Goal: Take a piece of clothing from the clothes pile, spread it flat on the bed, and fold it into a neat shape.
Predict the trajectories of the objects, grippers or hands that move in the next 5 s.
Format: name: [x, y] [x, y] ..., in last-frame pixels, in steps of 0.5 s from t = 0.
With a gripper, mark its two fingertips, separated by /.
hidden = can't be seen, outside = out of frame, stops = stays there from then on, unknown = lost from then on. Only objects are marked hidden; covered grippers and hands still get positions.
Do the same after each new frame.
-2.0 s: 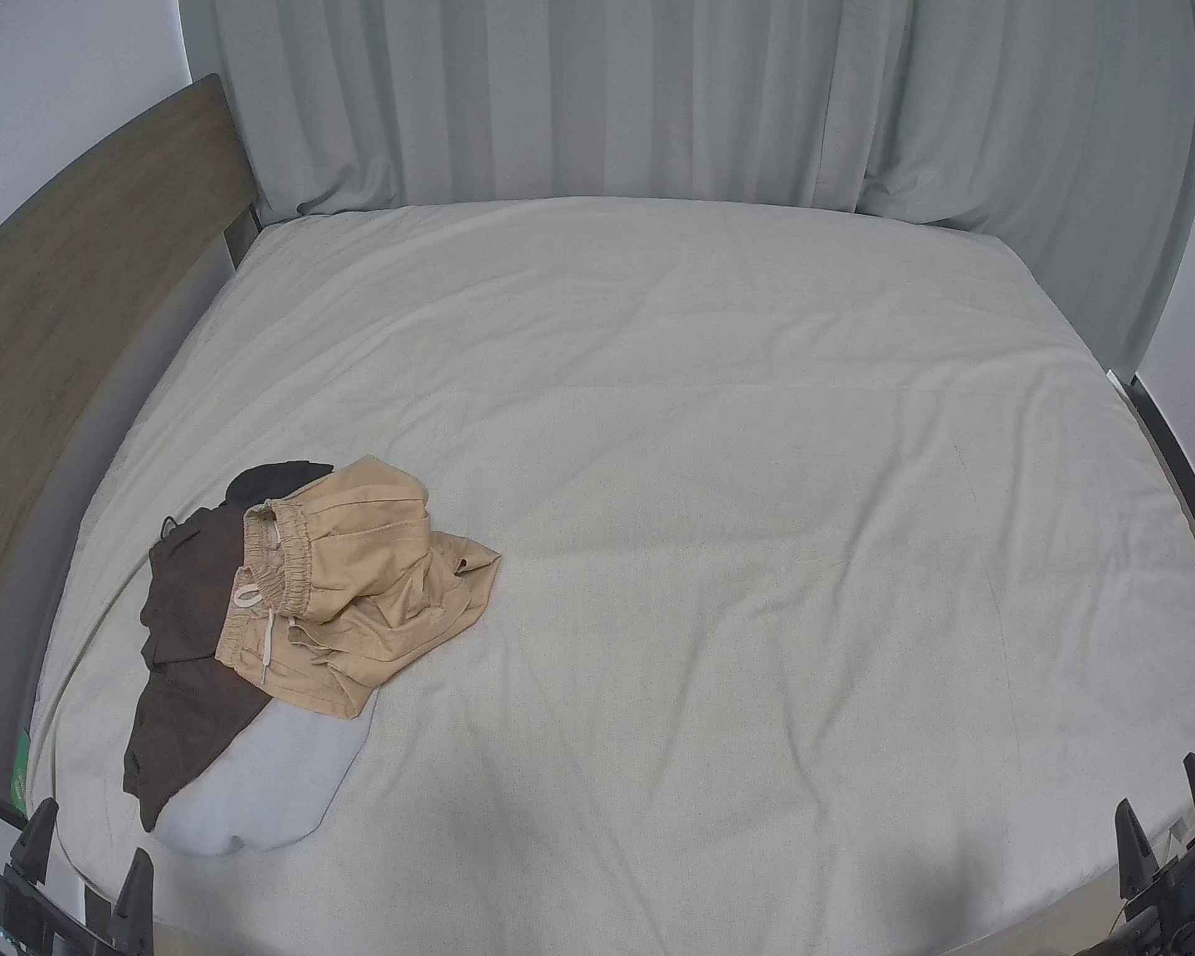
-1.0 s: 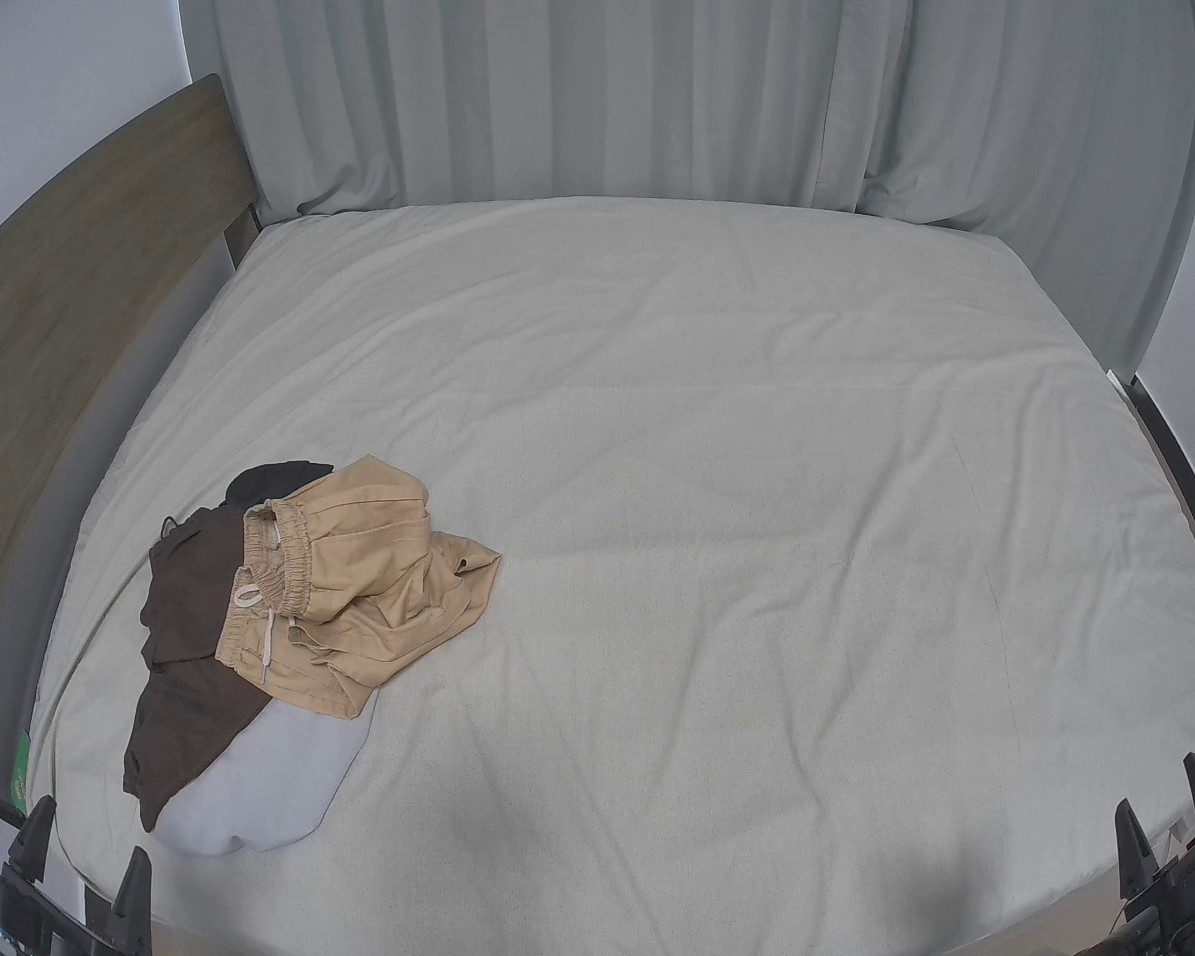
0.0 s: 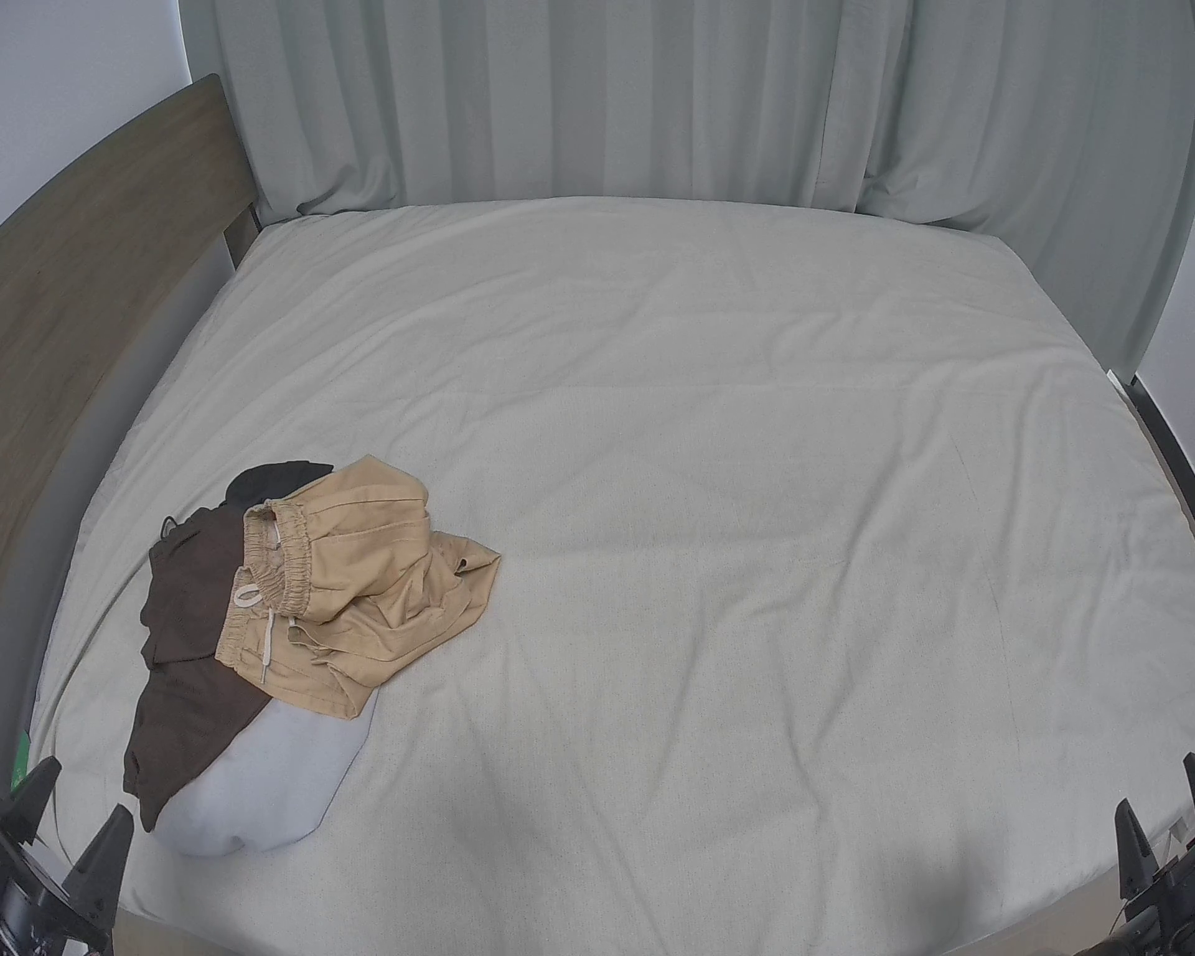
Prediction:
robot's left gripper: [58, 761]/[124, 810] [75, 711]/[130, 743] [119, 659]/[179, 669] [158, 630]/[216, 638] [171, 602]/[223, 596] [203, 570]/[257, 558] [226, 549]/[280, 532] [249, 550]/[302, 531] [266, 543]/[318, 525] [291, 543]/[343, 527] [304, 539]/[355, 521]

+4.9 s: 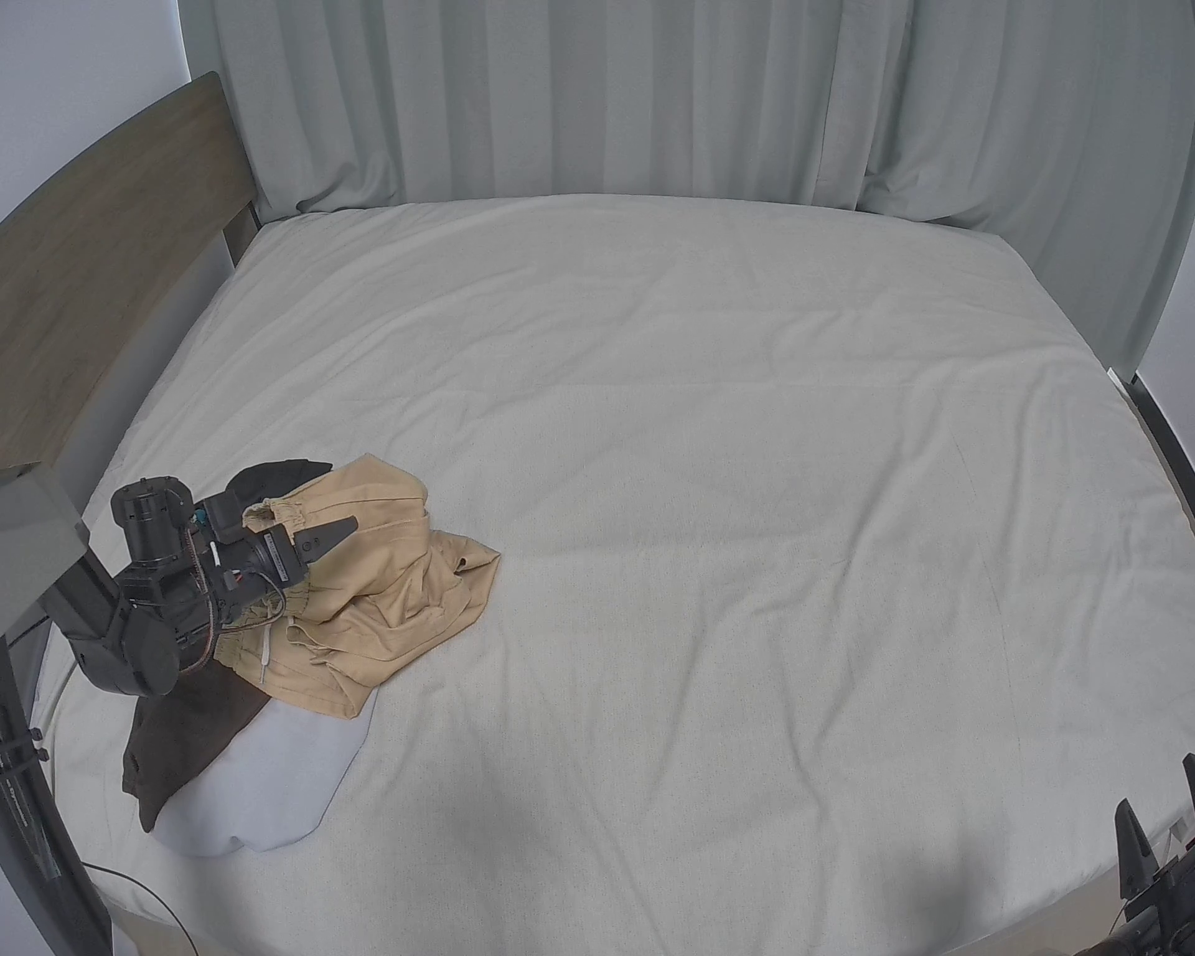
tan drawstring shorts: [351, 586] [353, 586] [355, 584] [357, 586] [358, 588] [363, 594] [366, 602] [365, 610] [369, 617] [394, 634] [419, 652]
robot's left gripper: [304, 542]/[356, 526] [313, 539]/[350, 526] [328, 541]/[331, 540] [311, 550]/[314, 550] [306, 565]/[309, 564] [296, 571]/[299, 571] [290, 562]/[292, 562] [283, 572]/[285, 572] [265, 521]/[265, 517] [255, 423]/[254, 417] [223, 400]/[220, 392]

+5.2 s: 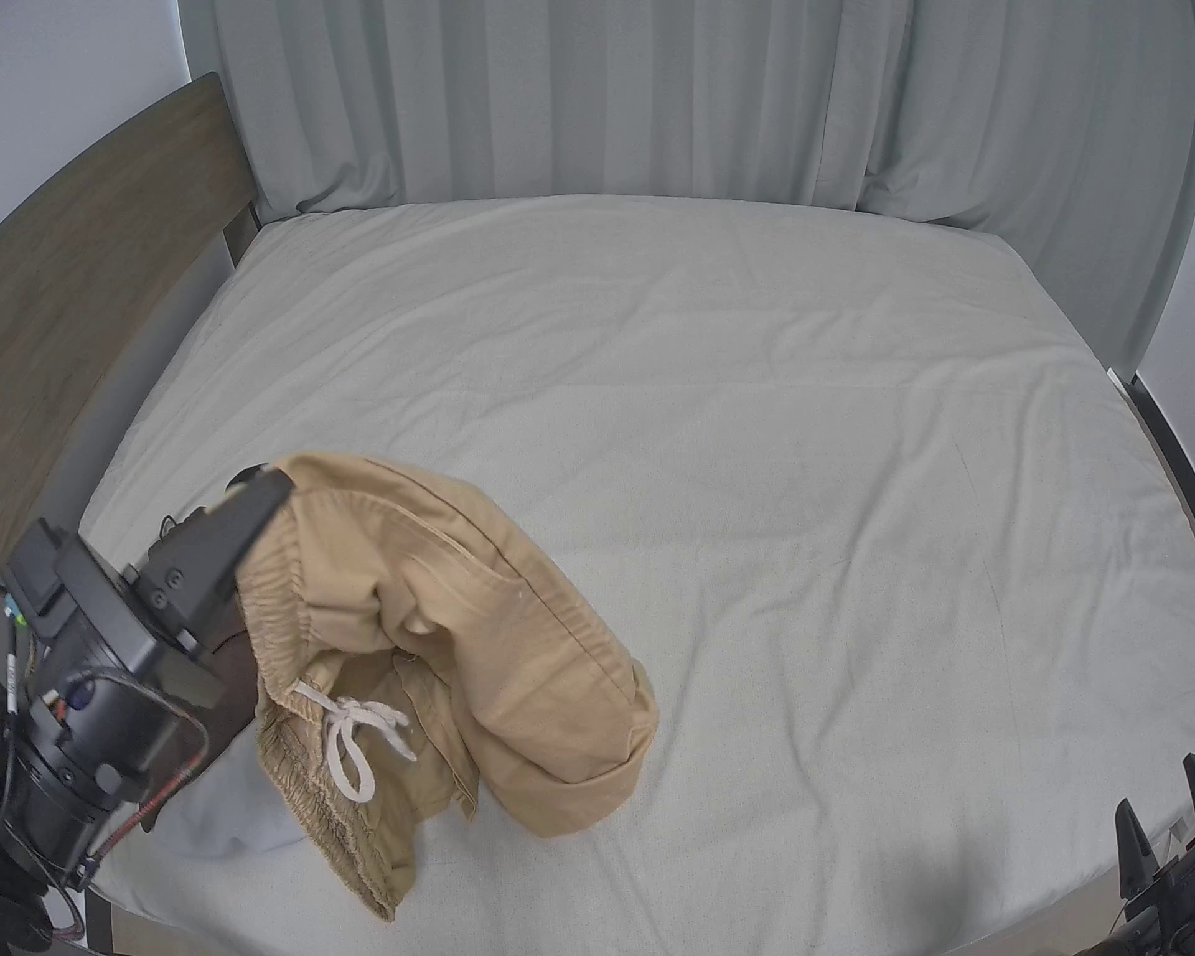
tan drawstring shorts: [429, 659] [576, 675] [723, 690] [870, 706] [759, 720] [686, 731] [668, 736] stops
robot's left gripper: [284, 494]/[283, 488] [585, 611]/[590, 608] [1028, 514]/[1036, 508] [809, 452]/[814, 447] [568, 583]/[572, 581] [449, 610]/[453, 609] [386, 626]/[389, 627] [396, 655]/[400, 656] [402, 659]/[405, 660] [397, 651]/[400, 652] [392, 643]/[395, 643]
robot's right gripper: [1125, 800]/[1188, 756] [1125, 800]/[1188, 756] [1125, 800]/[1188, 756] [1125, 800]/[1188, 756] [1125, 800]/[1188, 756] [1125, 800]/[1188, 756] [1125, 800]/[1188, 756] [1124, 801]/[1188, 756] [1124, 801]/[1188, 755] [1123, 802]/[1187, 755] [1167, 769]/outside

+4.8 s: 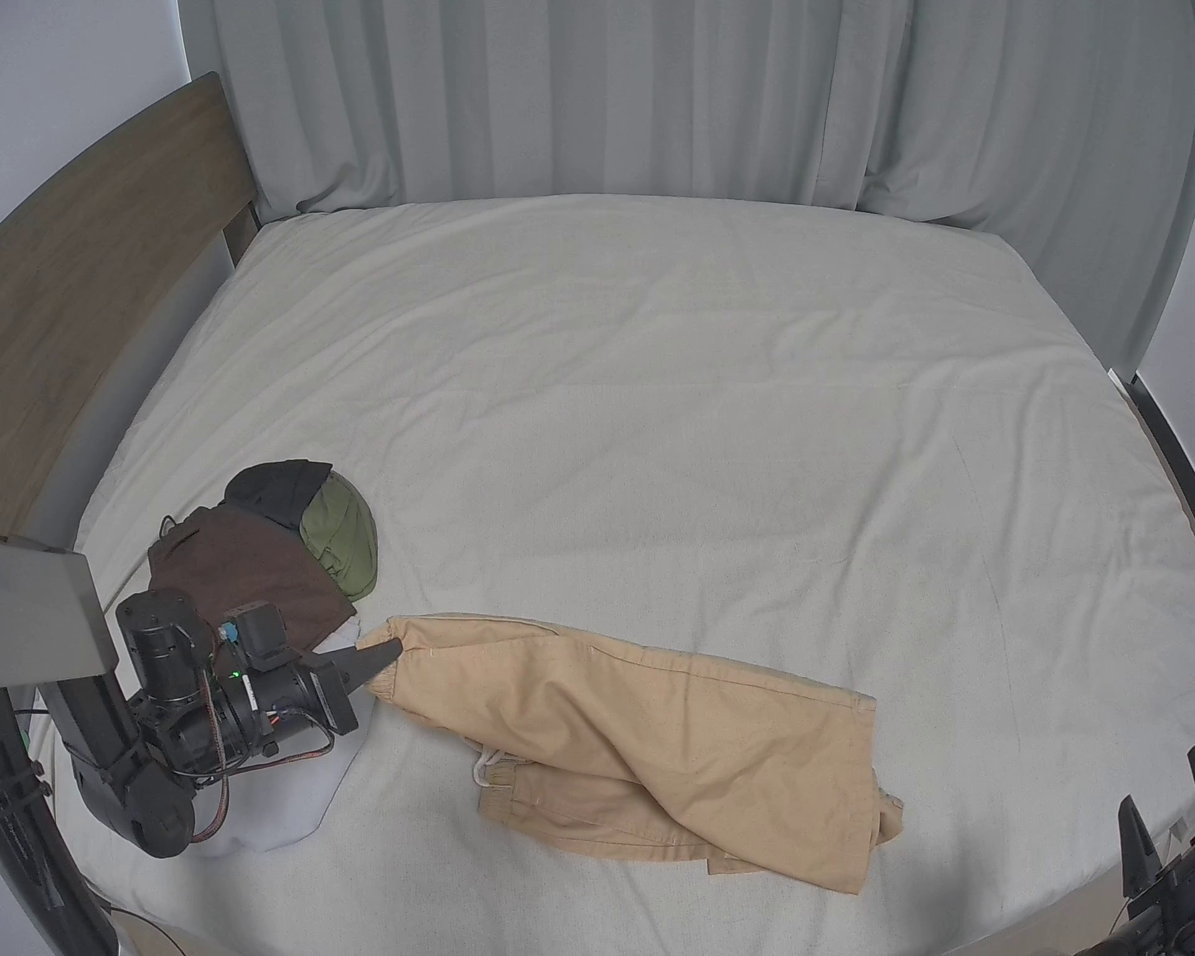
robot's right gripper: [1128, 798]/[1192, 750] [1167, 760]/outside [1133, 722]/[1184, 653] [1065, 685]/[1106, 619] [1020, 648]/[1056, 616] [954, 653]/[996, 637] [918, 650]/[962, 651] [883, 673]/[930, 682] [851, 690]/[900, 700] [830, 687]/[877, 703] [819, 690]/[865, 706]

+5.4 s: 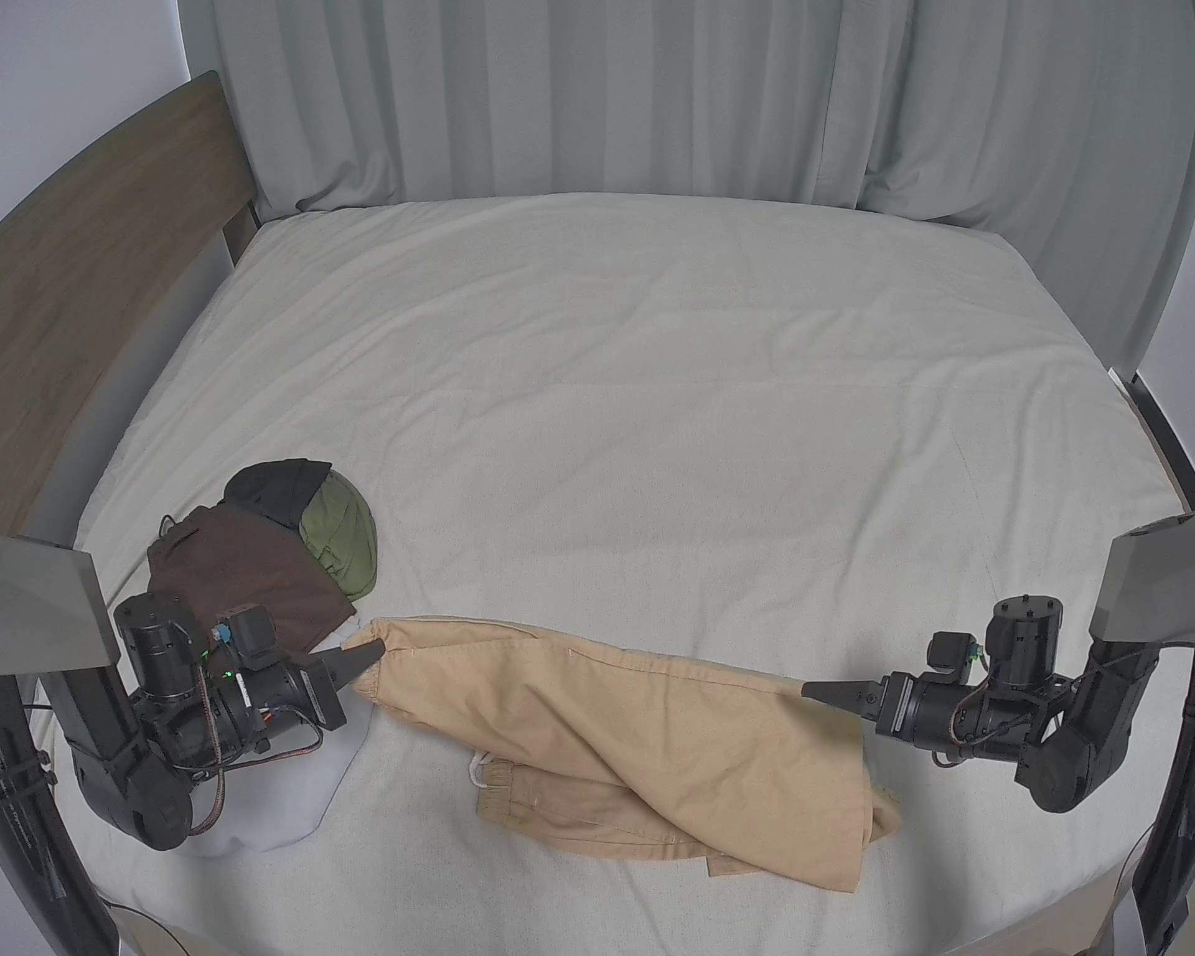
tan drawstring shorts: [654, 743] [655, 742] [657, 740] [656, 739] [655, 739] [655, 739] [655, 739] [658, 736] [649, 715] [633, 693] [626, 677]
robot's left gripper: [377, 646]/[381, 647] [378, 647]/[381, 648] [377, 645]/[380, 646] [376, 645]/[380, 646] [378, 649]/[382, 649] [380, 651]/[383, 652] [379, 651]/[383, 651] [379, 645]/[383, 646] [369, 605]/[372, 605] [348, 564]/[352, 564] [338, 539]/[341, 539]
robot's right gripper: [806, 685]/[850, 702] [808, 697]/[840, 706] [839, 709]/[841, 710] [848, 700]/[850, 701] [817, 682]/[846, 693] [794, 685]/[825, 695] [784, 679]/[817, 689] [804, 681]/[806, 682] [825, 638]/[826, 638] [832, 604]/[834, 605] [835, 574]/[836, 574]

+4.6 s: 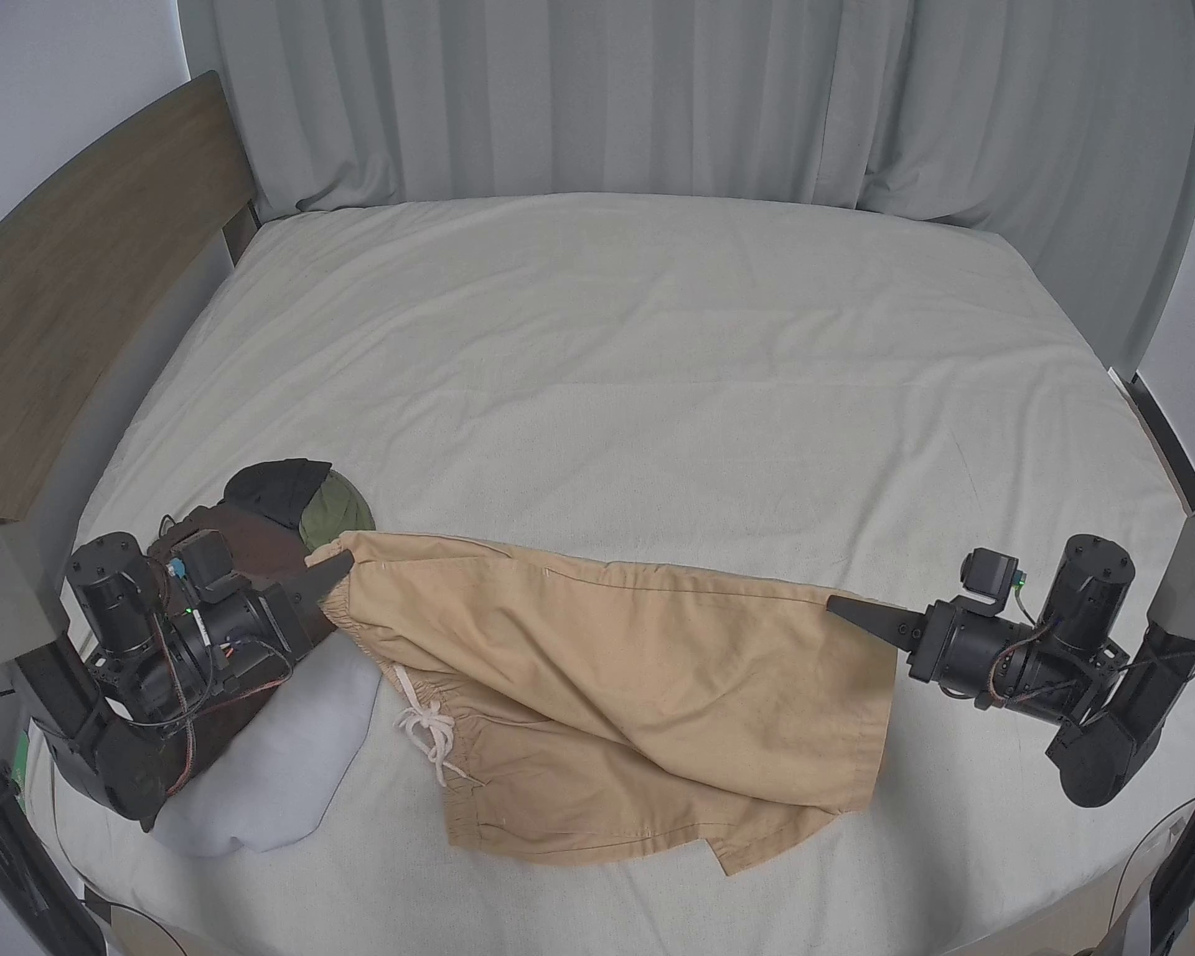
tan drawstring shorts: [629, 689] [625, 674] [631, 665] [633, 655] [631, 644] [632, 641] [632, 639] [630, 639] [626, 635] [625, 627] [627, 621]
robot's left gripper: [345, 559]/[348, 559] [339, 538]/[342, 538] [350, 533]/[353, 534] [349, 518]/[352, 519] [344, 501]/[347, 501] [341, 495]/[345, 496] [336, 493]/[339, 494] [336, 494]/[339, 495] [347, 500]/[351, 500] [359, 478]/[362, 478] [383, 474]/[386, 474]
robot's right gripper: [832, 599]/[833, 599] [837, 565]/[838, 565] [856, 534]/[857, 534] [872, 518]/[873, 518] [885, 507]/[886, 508] [899, 498]/[900, 498] [907, 495]/[909, 496] [907, 496]/[908, 497] [885, 476]/[886, 477] [861, 440]/[863, 440] [848, 427]/[850, 428]

